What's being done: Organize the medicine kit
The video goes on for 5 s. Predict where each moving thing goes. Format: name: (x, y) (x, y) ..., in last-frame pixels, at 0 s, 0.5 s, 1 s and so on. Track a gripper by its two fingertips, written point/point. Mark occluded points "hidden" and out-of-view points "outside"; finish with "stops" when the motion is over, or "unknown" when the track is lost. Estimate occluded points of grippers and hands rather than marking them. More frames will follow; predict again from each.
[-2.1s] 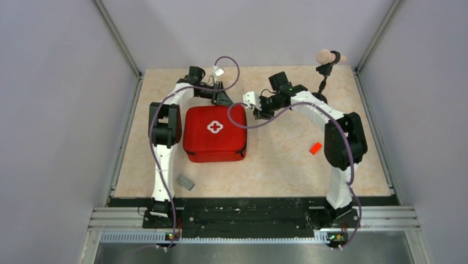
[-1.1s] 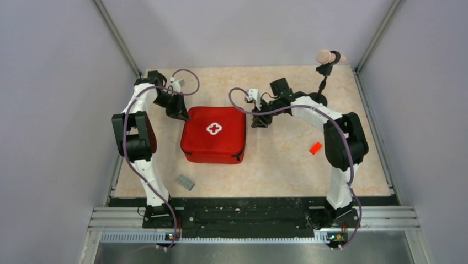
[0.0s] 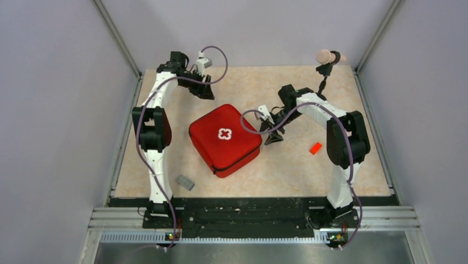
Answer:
red first aid case: (225, 140) (225, 140) (223, 139) (223, 137) (224, 137) (223, 140) (221, 145) (221, 141) (219, 132) stops
robot's left gripper: (208, 94)/(214, 98) (205, 94)/(212, 97) (209, 94)/(217, 97) (240, 108)/(242, 118) (247, 114)/(246, 124) (249, 121)/(248, 127) (246, 125)/(246, 125) (242, 117)/(242, 117) (229, 101)/(229, 101) (231, 95)/(236, 95) (173, 110)/(184, 107)
robot's right gripper: (265, 144)/(260, 133) (261, 146)/(259, 141) (260, 141)/(260, 141) (261, 127)/(261, 126) (261, 128)/(261, 127) (257, 126)/(257, 125) (256, 125)/(256, 125) (261, 118)/(261, 117) (265, 136)/(264, 135) (254, 131)/(254, 125) (246, 139)/(246, 136)

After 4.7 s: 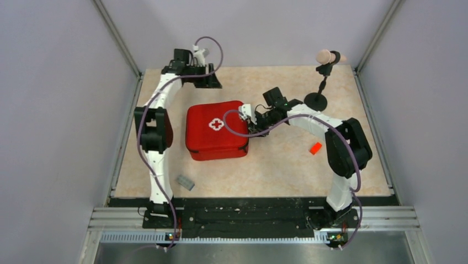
robot's left gripper: (212, 87)/(221, 87) (184, 121)/(192, 117) (201, 108)/(201, 108) (201, 90)/(209, 96) (194, 82)/(204, 85) (197, 84)/(206, 86) (220, 97)/(225, 102) (225, 91)/(230, 97) (224, 93)/(229, 98) (224, 93)/(229, 99) (233, 91)/(239, 101)
robot's right gripper: (249, 137)/(248, 133) (250, 133)/(250, 128) (260, 125)/(261, 117) (261, 126)/(260, 115) (259, 127)/(258, 122) (258, 123)/(258, 123) (262, 125)/(262, 125) (259, 126)/(257, 119) (257, 124)/(256, 121) stops

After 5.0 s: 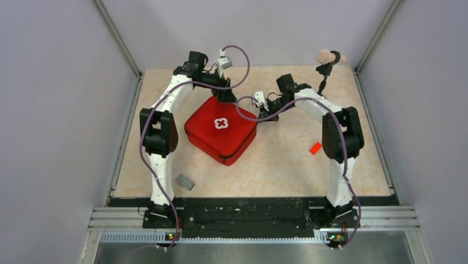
red first aid case: (221, 130) (221, 130) (223, 137) (226, 143) (227, 142) (227, 142) (211, 127) (203, 119) (209, 121) (205, 126) (199, 132)
robot's left gripper: (232, 91)/(237, 101) (246, 105)/(248, 112) (246, 116)/(246, 119) (244, 119)/(244, 119) (245, 118)/(245, 118) (243, 116)/(243, 116) (224, 105)/(224, 105) (199, 91)/(199, 91) (227, 89)/(233, 92) (213, 88)/(222, 90) (217, 103)/(221, 105)
robot's right gripper: (258, 122)/(257, 122) (259, 120)/(258, 120) (260, 119)/(260, 119) (262, 120)/(261, 120) (265, 121)/(265, 121) (264, 123)/(264, 123) (254, 119)/(254, 118) (256, 132)/(256, 129) (244, 118)/(247, 110) (230, 142)/(230, 135) (244, 115)/(243, 104)

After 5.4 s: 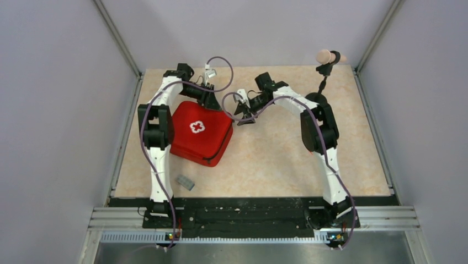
red first aid case: (199, 133) (199, 133) (199, 133) (199, 133) (200, 134) (206, 140) (208, 141) (210, 141) (210, 136) (211, 132) (212, 127)
robot's left gripper: (218, 108)/(221, 110) (218, 108)/(222, 110) (218, 108)/(222, 109) (219, 108)/(222, 113) (224, 112)/(225, 115) (228, 117)/(228, 117) (230, 118)/(230, 118) (230, 116)/(230, 116) (222, 103)/(222, 103) (227, 102)/(233, 103) (169, 114)/(181, 113)
robot's right gripper: (237, 125)/(234, 116) (233, 124)/(231, 119) (231, 122)/(231, 121) (234, 119)/(234, 119) (235, 119)/(235, 119) (238, 117)/(238, 117) (246, 119)/(245, 119) (245, 121)/(245, 121) (258, 150)/(258, 150) (253, 122)/(253, 115) (247, 123)/(246, 115)

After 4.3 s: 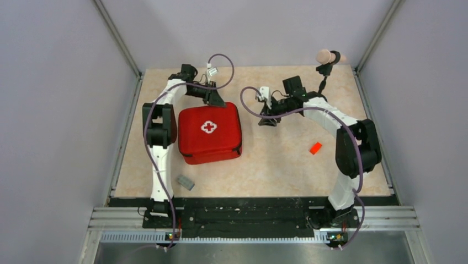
red first aid case: (210, 133) (211, 129) (213, 124) (214, 120) (214, 120) (214, 120) (213, 121) (211, 122) (219, 126) (227, 130) (230, 131)
robot's left gripper: (226, 106)/(227, 106) (186, 90)/(198, 90) (185, 125)/(186, 125) (196, 90)/(206, 93) (185, 86)/(195, 87) (186, 88)/(196, 89) (187, 88)/(197, 89) (218, 83)/(227, 90) (231, 91)/(236, 96) (228, 100)/(235, 106) (236, 103)/(242, 106)
robot's right gripper: (258, 124)/(259, 117) (250, 123)/(251, 114) (241, 128)/(241, 124) (252, 133)/(252, 123) (251, 116)/(252, 106) (248, 117)/(248, 112) (246, 115)/(246, 115) (250, 115)/(249, 115) (254, 107)/(254, 106) (256, 101)/(256, 101) (256, 100)/(255, 100)

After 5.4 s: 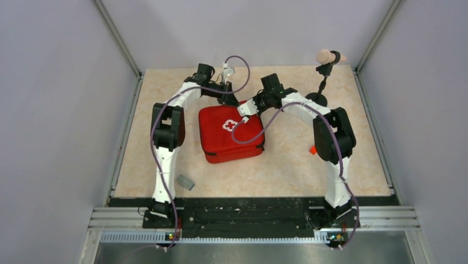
red first aid case: (231, 132) (227, 129) (224, 125) (220, 128) (212, 132) (209, 133) (209, 133) (209, 133) (207, 134) (210, 135) (214, 137)
robot's left gripper: (240, 106)/(240, 106) (239, 108)/(239, 108) (228, 98)/(228, 98) (239, 102)/(239, 103) (219, 85)/(225, 86) (186, 117)/(194, 117) (187, 113)/(193, 114) (186, 111)/(193, 112) (198, 102)/(204, 107) (229, 101)/(232, 108) (237, 112)/(237, 116)
robot's right gripper: (256, 101)/(256, 101) (263, 118)/(263, 118) (264, 136)/(264, 136) (258, 119)/(259, 114) (250, 138)/(253, 129) (250, 130)/(254, 120) (245, 116)/(243, 106) (242, 120)/(240, 116) (240, 120)/(240, 119) (247, 117)/(246, 117) (248, 115)/(248, 115)

